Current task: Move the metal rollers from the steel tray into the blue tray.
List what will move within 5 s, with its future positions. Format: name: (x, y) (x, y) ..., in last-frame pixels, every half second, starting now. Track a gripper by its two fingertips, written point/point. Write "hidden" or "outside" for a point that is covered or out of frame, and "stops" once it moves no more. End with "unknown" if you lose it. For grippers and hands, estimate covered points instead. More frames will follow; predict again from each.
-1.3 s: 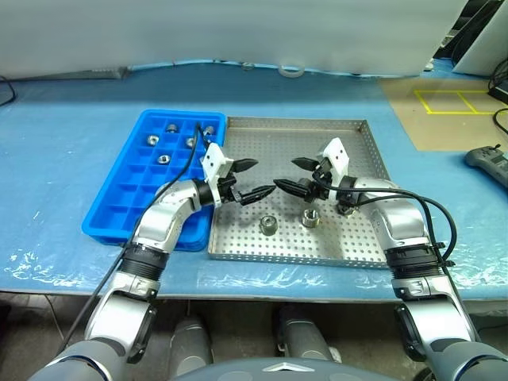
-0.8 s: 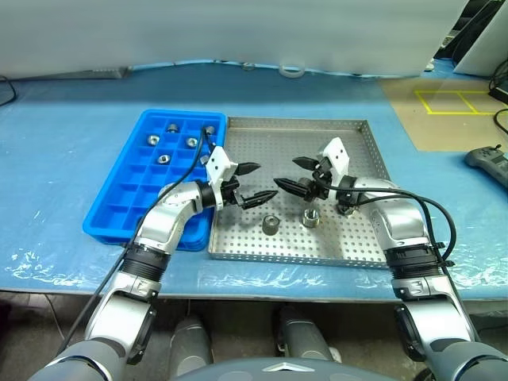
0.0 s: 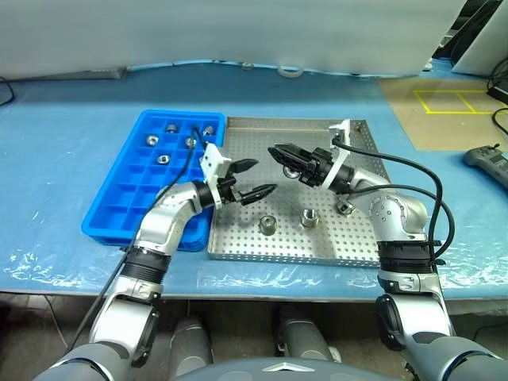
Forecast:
knurled metal roller: (268, 225) (272, 225) (276, 225) (279, 225) (277, 224) (271, 223) (265, 224) (257, 221) (251, 190) (238, 149) (232, 126)
shiny metal roller: hidden hidden hidden hidden (264, 195) (266, 203) (263, 207) (261, 208) (259, 180) (241, 138) (229, 113)
round metal roller: (292, 170) hidden hidden hidden (233, 94) (248, 114) (283, 126) (299, 127) (296, 129) (289, 145) (273, 157)
shiny metal roller: (310, 217) hidden hidden hidden hidden (310, 216) (307, 215) (301, 213) (299, 212) (303, 214) (305, 214)
shiny metal roller: (345, 207) (352, 209) (359, 212) (364, 214) (362, 211) hidden (341, 203) (337, 201) (335, 200) (338, 202) hidden
shiny metal roller: hidden hidden hidden (366, 203) (364, 200) hidden (343, 192) (338, 190) (336, 189) (338, 193) hidden
left gripper: (259, 161)/(278, 185) (188, 147)/(215, 160) (118, 133)/(152, 136) (64, 122)/(104, 116) (134, 131)/(165, 136) (217, 146)/(239, 164) (257, 167)/(271, 192) (266, 188)/(274, 214) (264, 173)/(270, 187) (246, 133)/(252, 136) (228, 104)/(234, 103)
right gripper: (275, 144)/(268, 148) (243, 147)/(237, 152) (212, 149)/(206, 156) (188, 148)/(178, 160) (207, 89)/(198, 100) (233, 79)/(229, 83) (268, 93)/(264, 96) (285, 94)/(281, 97) (281, 97)/(278, 100) (283, 121)/(266, 122) (266, 132)/(246, 136)

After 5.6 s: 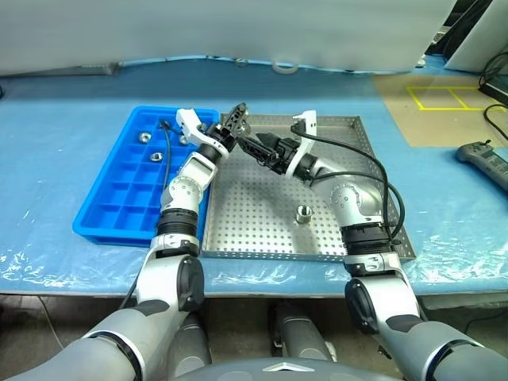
knurled metal roller: (243, 129) (244, 134) (248, 131) (256, 117) (245, 123) (243, 125) (229, 127) (215, 129) (189, 136) (194, 147) (200, 158)
shiny metal roller: (241, 114) (251, 120) (224, 120) (148, 113) (106, 155) (133, 156) (133, 160) (134, 164) (137, 165) (155, 158) (170, 152)
round metal roller: (264, 159) (260, 160) (259, 155) (261, 141) (251, 147) (250, 148) (238, 150) (227, 152) (206, 156) hidden hidden
shiny metal roller: hidden hidden hidden hidden hidden hidden hidden hidden (347, 203) (362, 211) (375, 217)
shiny metal roller: hidden hidden hidden hidden hidden hidden hidden hidden (349, 194) (365, 201) (379, 207)
left gripper: (240, 106)/(245, 103) (250, 112)/(255, 110) (224, 111)/(229, 109) (148, 105)/(154, 102) (102, 152)/(115, 147) (124, 154)/(141, 151) (108, 135)/(127, 128) (92, 115)/(113, 106) (71, 103)/(97, 91) (56, 131)/(88, 119) (48, 153)/(86, 141)
right gripper: (256, 134)/(237, 139) (247, 135)/(238, 138) (244, 129)/(240, 132) (248, 113)/(245, 117) (237, 120)/(234, 123) (236, 121)/(233, 124) (222, 123)/(218, 128) (207, 126)/(203, 132) (183, 130)/(179, 138) (189, 142)/(185, 150) (196, 152)/(192, 161)

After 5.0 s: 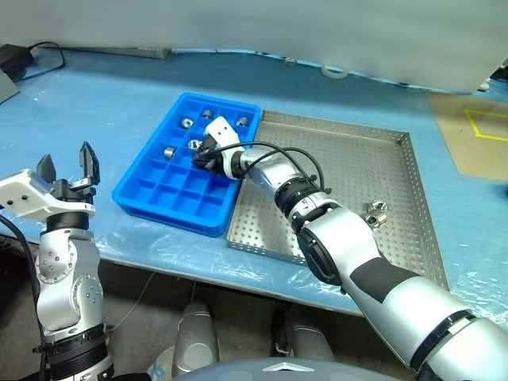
knurled metal roller: (200, 158) (202, 162) (212, 129) (218, 120) (222, 120) (222, 122) (221, 124) (218, 131) (214, 138) (226, 142) (225, 144)
shiny metal roller: (170, 152) (171, 152) hidden hidden (148, 160) (147, 160) (147, 160) (143, 164) (140, 167) (138, 169) hidden
round metal roller: hidden hidden (225, 138) (231, 131) (236, 130) (237, 133) (235, 135) (231, 142) (228, 148) (238, 150) (237, 152)
shiny metal roller: (375, 217) (375, 217) hidden (364, 209) hidden hidden (355, 206) (350, 205) (347, 204) hidden hidden
shiny metal roller: (379, 207) (379, 206) (375, 204) (365, 198) (358, 196) (356, 195) (356, 195) (351, 193) (347, 191) hidden hidden
left gripper: (48, 153)/(86, 141) (60, 153)/(97, 142) (144, 134)/(172, 136) (198, 130)/(222, 135) (222, 137)/(239, 139) (232, 143)/(242, 142) (238, 141)/(244, 138) (235, 144)/(241, 142) (232, 149)/(237, 148) (205, 156)/(211, 154) (196, 153)/(202, 151)
right gripper: (196, 152)/(192, 161) (198, 148)/(190, 164) (204, 112)/(200, 115) (214, 102)/(210, 105) (218, 100)/(215, 103) (218, 103)/(215, 106) (217, 106)/(214, 109) (213, 114)/(210, 117) (209, 120)/(206, 124) (220, 124)/(216, 128) (219, 127)/(215, 130)

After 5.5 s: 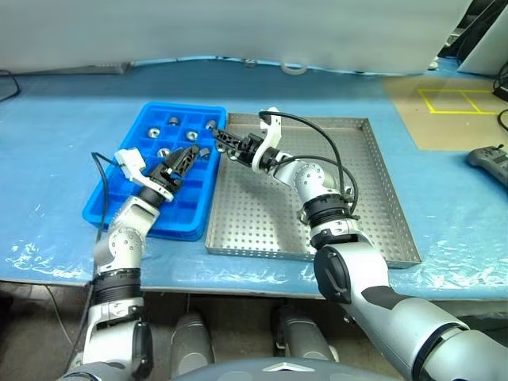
knurled metal roller: (221, 146) (221, 147) (223, 148) (227, 139) (224, 129) (221, 121) (177, 100) (177, 102) (187, 113) (112, 117) (91, 119)
shiny metal roller: hidden hidden (139, 161) (140, 161) (141, 161) (141, 161) hidden hidden (148, 157) (165, 151) (179, 146)
round metal roller: (233, 154) (233, 155) (235, 155) (238, 145) (240, 138) (237, 129) (193, 101) (195, 102) (205, 115) (134, 113) (115, 114)
shiny metal roller: hidden hidden hidden hidden hidden hidden (354, 206) (354, 206) (356, 207) (371, 215) (381, 219)
shiny metal roller: (348, 192) (348, 191) (350, 192) hidden hidden hidden (353, 194) (354, 195) (357, 197) (373, 204) (384, 209)
left gripper: (191, 148)/(198, 146) (187, 144)/(210, 148) (204, 144)/(224, 150) (212, 137)/(230, 141) (221, 126)/(229, 127) (219, 117)/(225, 116) (174, 98)/(179, 96) (174, 98)/(179, 97) (184, 110)/(190, 109) (109, 114)/(115, 112) (88, 115)/(95, 113)
right gripper: (216, 129)/(212, 133) (216, 130)/(213, 133) (217, 128)/(213, 132) (219, 113)/(215, 117) (221, 106)/(217, 110) (221, 105)/(218, 109) (215, 106)/(212, 110) (213, 109)/(209, 112) (211, 112)/(208, 117) (189, 111)/(185, 116) (171, 115)/(167, 119)

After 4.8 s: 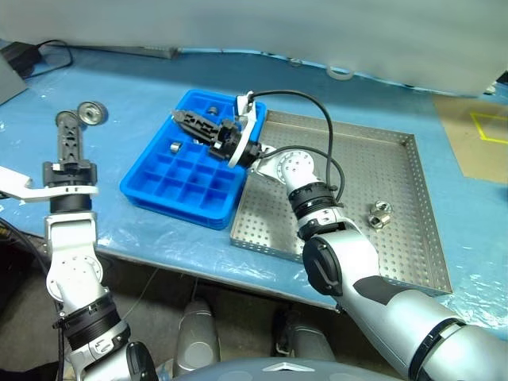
knurled metal roller: (67, 120) (115, 118) (152, 119) (164, 123) (117, 126) (103, 134) (118, 155) (130, 175) (141, 184) (142, 184) (147, 182)
round metal roller: (92, 113) (137, 113) (171, 115) (182, 121) (189, 107) (171, 136) (165, 150) (168, 152) (178, 154) (181, 158) (181, 166)
shiny metal roller: (379, 219) (377, 217) (371, 214) (370, 213) (372, 214) (370, 213) (369, 212) (368, 212) (368, 212) (370, 212) (373, 214)
shiny metal roller: (383, 209) (380, 207) (374, 203) (373, 203) (375, 204) (372, 203) (371, 202) (371, 201) (371, 201) (372, 202) (376, 204)
left gripper: (64, 116)/(71, 114) (112, 114)/(119, 112) (150, 114)/(156, 114) (161, 119)/(167, 118) (110, 121)/(116, 119) (99, 131)/(106, 129) (112, 153)/(123, 150) (116, 170)/(134, 167) (117, 161)/(142, 160) (115, 163)/(142, 163) (111, 174)/(139, 174)
right gripper: (176, 110)/(172, 115) (173, 114)/(169, 118) (179, 114)/(175, 118) (188, 118)/(185, 122) (197, 106)/(193, 110) (178, 133)/(174, 138) (171, 147)/(167, 152) (174, 150)/(170, 154) (182, 151)/(177, 157) (186, 152)/(178, 162) (190, 156)/(181, 168)

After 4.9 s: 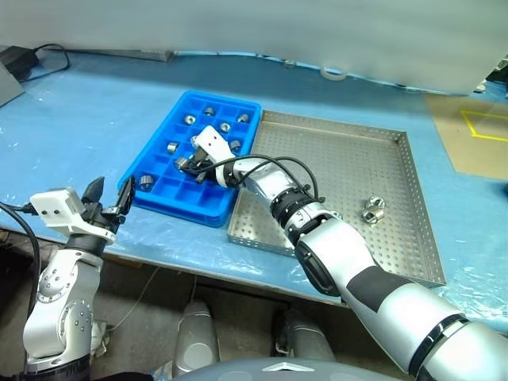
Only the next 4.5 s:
knurled metal roller: (146, 183) (148, 181) (117, 198) (111, 203) (104, 208) (90, 219) (79, 229) (75, 232) (73, 233) (83, 224)
shiny metal roller: (172, 148) (175, 146) (141, 158) (133, 162) (126, 166) (110, 174) (99, 181) (94, 184) (92, 184) (103, 177)
round metal roller: (182, 164) (179, 172) (150, 183) (143, 184) (136, 188) (123, 196) (113, 203) (108, 206) (106, 206) (115, 199)
shiny metal roller: (335, 218) (336, 217) (308, 210) (301, 205) (299, 205) (287, 200) (271, 182) (263, 170) (248, 158) (201, 133)
shiny metal roller: (373, 214) (374, 214) (341, 200) (336, 195) (333, 194) (319, 188) (310, 186) (307, 182) (296, 171) (278, 163)
shiny metal roller: (375, 204) (376, 203) hidden hidden (334, 183) (319, 178) (309, 175) (306, 172) (296, 163) (277, 154)
left gripper: (104, 176)/(133, 175) (139, 163)/(166, 167) (234, 146)/(252, 157) (267, 157)/(282, 172) (288, 176)/(302, 192) (294, 193)/(305, 210) (280, 176)/(289, 182) (272, 165)/(282, 168) (255, 152)/(266, 154) (200, 127)/(215, 126)
right gripper: (189, 157)/(181, 168) (196, 152)/(179, 167) (276, 139)/(260, 146) (311, 162)/(295, 171) (332, 163)/(313, 171) (340, 160)/(320, 167) (320, 164)/(304, 171) (304, 167)/(292, 176) (295, 159)/(283, 168) (277, 151)/(265, 160)

